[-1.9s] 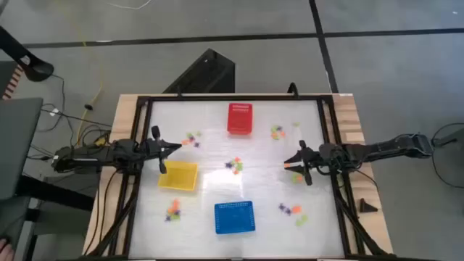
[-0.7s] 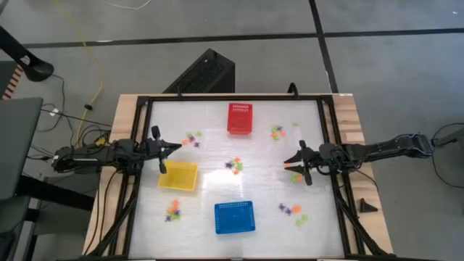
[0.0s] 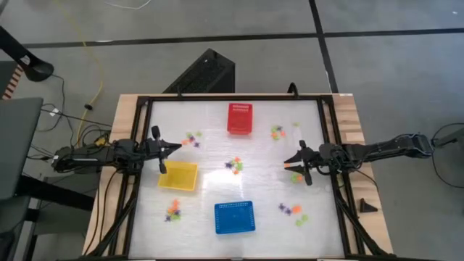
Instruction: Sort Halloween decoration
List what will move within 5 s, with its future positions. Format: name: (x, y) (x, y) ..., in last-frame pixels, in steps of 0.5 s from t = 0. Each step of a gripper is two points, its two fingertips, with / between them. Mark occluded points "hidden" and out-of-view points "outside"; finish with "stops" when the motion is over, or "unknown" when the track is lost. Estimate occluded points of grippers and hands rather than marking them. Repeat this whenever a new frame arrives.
robot's left gripper: (182, 146)/(182, 146) (181, 143)/(181, 143) (182, 136)/(182, 137) (190, 132)/(191, 135) (197, 125)/(201, 131) (199, 130)/(203, 135) (200, 132)/(202, 134) (209, 132)/(209, 132) (231, 122)/(231, 122) (237, 115)/(237, 117) (223, 118)/(226, 123)
robot's right gripper: (284, 169)/(284, 163) (281, 160)/(281, 153) (279, 143)/(281, 136) (258, 147)/(259, 140) (251, 150)/(252, 143) stops

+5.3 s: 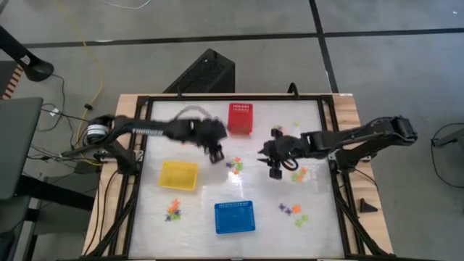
purple toy spider: (228, 165) (228, 165) (228, 165) (228, 165) hidden hidden hidden hidden (225, 222) stops
robot's left gripper: (221, 143)/(223, 148) (227, 163)/(227, 168) (229, 163)/(229, 168) (229, 162)/(229, 165) (230, 161)/(230, 161) (226, 176)/(226, 176) (231, 219)/(231, 219) (232, 212)/(232, 213) (222, 201)/(220, 206) (190, 198)/(190, 202) (182, 196)/(182, 200)
robot's right gripper: (258, 163)/(258, 156) (251, 174)/(251, 166) (250, 165)/(250, 158) (250, 165)/(250, 158) (251, 166)/(251, 158) (252, 168)/(252, 160) (251, 177)/(251, 169) (255, 191)/(254, 183) (255, 189)/(253, 181) (249, 202)/(248, 195) (247, 213)/(246, 205)

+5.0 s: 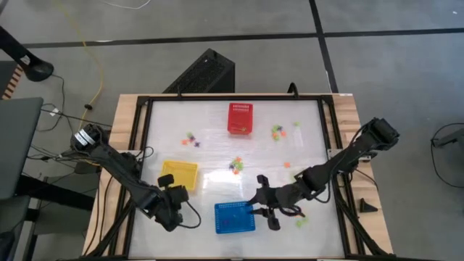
robot's left gripper: (182, 196)/(182, 200) (180, 198)/(181, 202) (180, 200)/(181, 204) (180, 202)/(180, 204) (192, 197)/(192, 197) (192, 183)/(192, 183) (185, 170)/(185, 170) (184, 168)/(186, 172) (204, 188)/(204, 194) (238, 190)/(238, 196) (241, 160)/(241, 164)
robot's right gripper: (247, 213)/(246, 205) (248, 213)/(246, 205) (248, 213)/(246, 205) (248, 213)/(246, 205) (248, 213)/(246, 205) (248, 213)/(246, 205) (247, 213)/(246, 205) (248, 213)/(246, 206) (248, 214)/(247, 206) (268, 214)/(268, 206) (266, 212)/(266, 204)

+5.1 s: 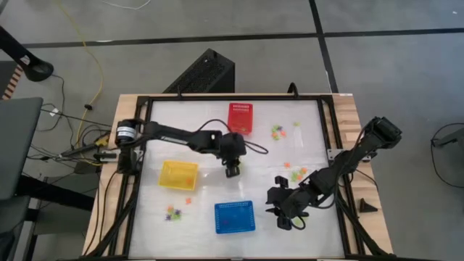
robot's left gripper: (240, 158)/(241, 162) (240, 157)/(241, 162) (239, 159)/(239, 159) (234, 158)/(234, 158) (200, 171)/(200, 171) (188, 175)/(188, 175) (188, 174)/(189, 177) (195, 180)/(195, 184) (214, 200)/(213, 205) (230, 183)/(229, 188) (232, 155)/(233, 162)
robot's right gripper: (266, 212)/(266, 204) (265, 210)/(265, 202) (264, 208)/(264, 201) (265, 209)/(265, 202) (261, 206)/(261, 199) (256, 203)/(257, 195) (256, 203)/(256, 195) (256, 203)/(256, 196) (255, 202)/(255, 195) (255, 203)/(255, 195) (257, 206)/(257, 198)

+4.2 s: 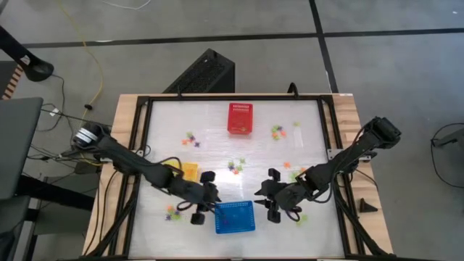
green toy spider: (231, 164) hidden hidden hidden hidden hidden (241, 117) (239, 114) stops
robot's left gripper: (221, 202)/(220, 207) (232, 164)/(232, 171) (232, 158)/(233, 164) (231, 159)/(231, 163) (230, 161)/(230, 161) (239, 154)/(239, 154) (243, 117)/(243, 117) (238, 107)/(240, 111) (198, 116)/(200, 122) (195, 131)/(196, 136) (202, 139)/(202, 144)

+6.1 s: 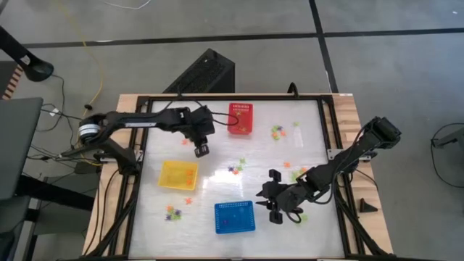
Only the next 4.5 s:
purple toy spider: hidden (233, 215) (238, 218) (243, 215) stops
robot's left gripper: (208, 142)/(208, 142) (228, 196)/(228, 196) (239, 218)/(239, 218) (239, 214)/(238, 217) (228, 205)/(227, 210) (207, 185)/(206, 188) (204, 190)/(203, 194) stops
robot's right gripper: (256, 203)/(257, 196) (256, 203)/(256, 196) (254, 204)/(255, 197) (255, 205)/(255, 198) (269, 216)/(270, 210) (290, 202)/(293, 197) (297, 175)/(302, 171) (286, 163)/(291, 160) (286, 168)/(291, 165) (287, 169)/(291, 166)

